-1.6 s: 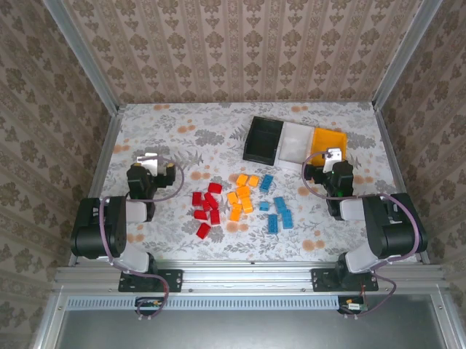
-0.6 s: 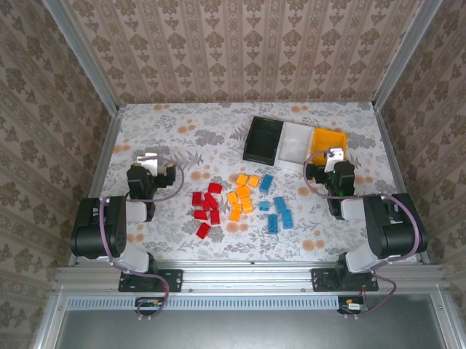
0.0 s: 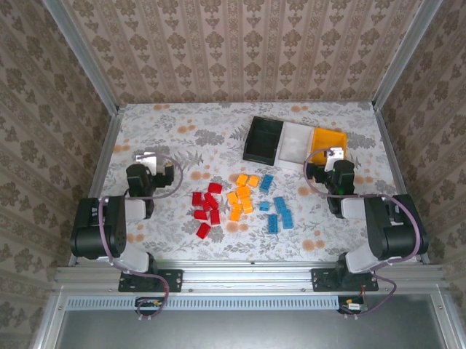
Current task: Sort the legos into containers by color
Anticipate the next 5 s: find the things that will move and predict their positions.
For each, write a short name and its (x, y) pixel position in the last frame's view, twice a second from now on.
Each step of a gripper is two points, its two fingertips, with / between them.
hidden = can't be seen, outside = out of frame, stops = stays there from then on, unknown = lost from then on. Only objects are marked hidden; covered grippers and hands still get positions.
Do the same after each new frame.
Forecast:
black bin: (263, 140) (263, 140) (263, 140) (263, 140) (263, 140) (263, 140) (263, 140) (262, 139) (261, 136) (238, 189) (244, 210)
white bin: (295, 145) (295, 145) (295, 145) (295, 145) (295, 145) (295, 145) (295, 145) (294, 144) (292, 142) (275, 187) (277, 200)
yellow bin: (327, 152) (327, 152) (327, 152) (327, 152) (327, 152) (327, 152) (327, 152) (326, 151) (325, 151) (310, 185) (311, 191)
long blue brick: (280, 205) (280, 205) (280, 205) (280, 205) (280, 205) (280, 205) (319, 160) (320, 159) (322, 156) (301, 182) hidden
long blue brick: (272, 224) (272, 224) (272, 224) (272, 224) (272, 224) (272, 224) (272, 224) (272, 224) (272, 224) (273, 225) (256, 249)
long blue brick: (267, 182) (267, 182) (267, 182) (267, 182) (267, 182) (267, 182) (267, 182) (267, 182) (267, 182) hidden (273, 227)
small blue brick: (264, 206) (264, 206) (264, 206) (264, 206) (264, 206) (264, 206) (264, 206) (264, 206) (264, 206) (256, 213) hidden
robot's left gripper: (142, 164)/(167, 165) (130, 148)/(156, 144) (166, 164)/(191, 161) (175, 180)/(199, 178) (174, 185)/(198, 183) (174, 186)/(198, 184) (176, 186)/(199, 184) (176, 188)/(200, 186) (176, 188)/(199, 186) (178, 186)/(201, 183) (188, 192)/(210, 189)
robot's right gripper: (310, 161)/(335, 160) (317, 135)/(342, 142) (298, 188)/(322, 193) (278, 207)/(297, 207) (276, 208)/(289, 208) (279, 202)/(287, 201) (310, 161)/(318, 163) (319, 158)/(328, 161) (317, 153)/(331, 157) (305, 172)/(320, 175) (301, 185)/(316, 189)

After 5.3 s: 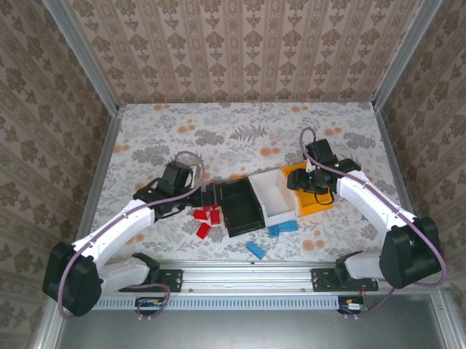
black bin: (241, 207) (240, 204) (241, 163) (238, 137) (233, 131) stops
white bin: (274, 197) (272, 196) (275, 163) (272, 140) (264, 134) stops
yellow bin: (308, 189) (307, 188) (311, 163) (306, 145) (297, 138) stops
long blue brick: (256, 250) (256, 250) (256, 250) (256, 250) (256, 250) (256, 250) (256, 250) hidden hidden (289, 133) (291, 137)
small yellow brick: (236, 180) (235, 179) hidden hidden (234, 161) stops
robot's left gripper: (195, 197)/(218, 194) (196, 196)/(218, 193) (194, 194)/(217, 191) (179, 187)/(203, 182) (174, 191)/(197, 185) (178, 192)/(200, 186) (177, 193)/(198, 188) (175, 202)/(196, 196) stops
robot's right gripper: (292, 184)/(307, 186) (281, 193)/(292, 193) (289, 181)/(295, 181) (283, 145)/(289, 145) (273, 136)/(285, 137) (266, 137)/(283, 137) (258, 240)/(273, 230) (251, 256)/(264, 245) (254, 248)/(258, 245) (281, 147)/(286, 147) (290, 129)/(299, 130)

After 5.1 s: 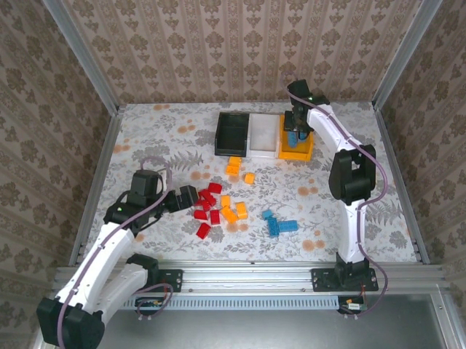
small blue brick: (267, 214) (267, 214) (267, 214) (267, 214) (267, 214) hidden hidden hidden hidden hidden (288, 128)
robot's left gripper: (172, 201)/(195, 194) (175, 200)/(197, 193) (186, 199)/(208, 195) (183, 198)/(205, 194) (182, 199)/(204, 194) (179, 195)/(201, 189) (187, 198)/(209, 194) (187, 202)/(210, 198) (187, 206)/(211, 202) (192, 205)/(215, 203) (191, 205)/(214, 204)
robot's right gripper: (289, 127)/(300, 128) (289, 143)/(301, 143) (266, 208)/(283, 201) (263, 215)/(277, 209) (263, 216)/(273, 211) (258, 189)/(266, 186) (288, 129)/(297, 129) (288, 127)/(301, 128) (285, 135)/(301, 135) (282, 216)/(301, 215) (275, 243)/(295, 243)

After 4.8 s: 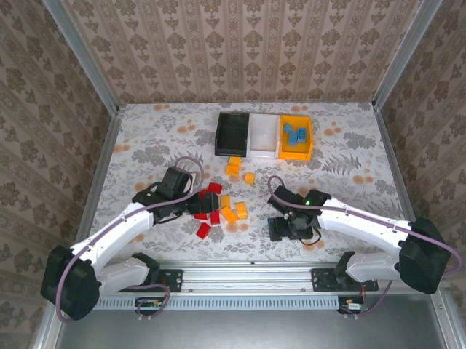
long blue brick: (273, 227) (273, 227) (272, 227) (269, 225) (267, 223) hidden (300, 145) stops
red brick: (203, 230) (203, 230) (203, 230) (203, 230) (203, 230) (203, 230) (203, 230) (203, 230) (204, 231) (205, 232) (208, 202)
robot's left gripper: (192, 205)/(215, 203) (191, 206)/(214, 204) (189, 210)/(212, 208) (189, 210)/(212, 208) (189, 210)/(212, 209) (184, 214)/(208, 212) (185, 226)/(205, 225) (195, 225)/(213, 228) (200, 228)/(215, 232) (203, 229)/(212, 231) (202, 215)/(210, 216)
robot's right gripper: (276, 236)/(296, 235) (270, 243)/(289, 242) (261, 230)/(277, 228) (264, 229)/(274, 227) (268, 196)/(276, 195) (292, 134)/(300, 135) (290, 128)/(307, 131) (282, 158)/(299, 160) (290, 176)/(308, 178) (290, 178)/(308, 181) (291, 187)/(308, 190)

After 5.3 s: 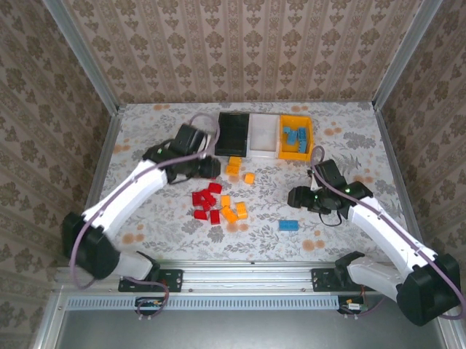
red brick: (212, 173) (231, 142) (234, 134) (233, 131) stops
robot's left gripper: (209, 170)/(217, 171) (235, 130)/(242, 131) (223, 133)/(236, 135) (211, 150)/(226, 153) (206, 219)/(220, 221) (211, 217)/(225, 219) (211, 216)/(222, 217) (208, 218)/(219, 220) (207, 218)/(220, 219) (209, 218)/(218, 220) (215, 179)/(225, 181)
robot's right gripper: (291, 200)/(308, 204) (295, 209)/(313, 213) (296, 212)/(313, 216) (294, 213)/(311, 217) (286, 214)/(304, 217) (288, 215)/(305, 217) (289, 216)/(306, 219) (289, 216)/(306, 219) (289, 216)/(306, 219) stops

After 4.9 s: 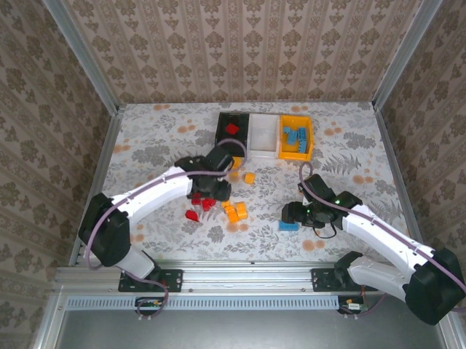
robot's left gripper: (215, 193)/(224, 195) (223, 139)/(232, 141) (221, 135)/(232, 137) (213, 145)/(225, 148) (184, 199)/(201, 202) (182, 210)/(201, 212) (183, 214)/(201, 215) (184, 217)/(197, 218) (185, 216)/(196, 217) (189, 188)/(199, 189) (209, 128)/(219, 129)

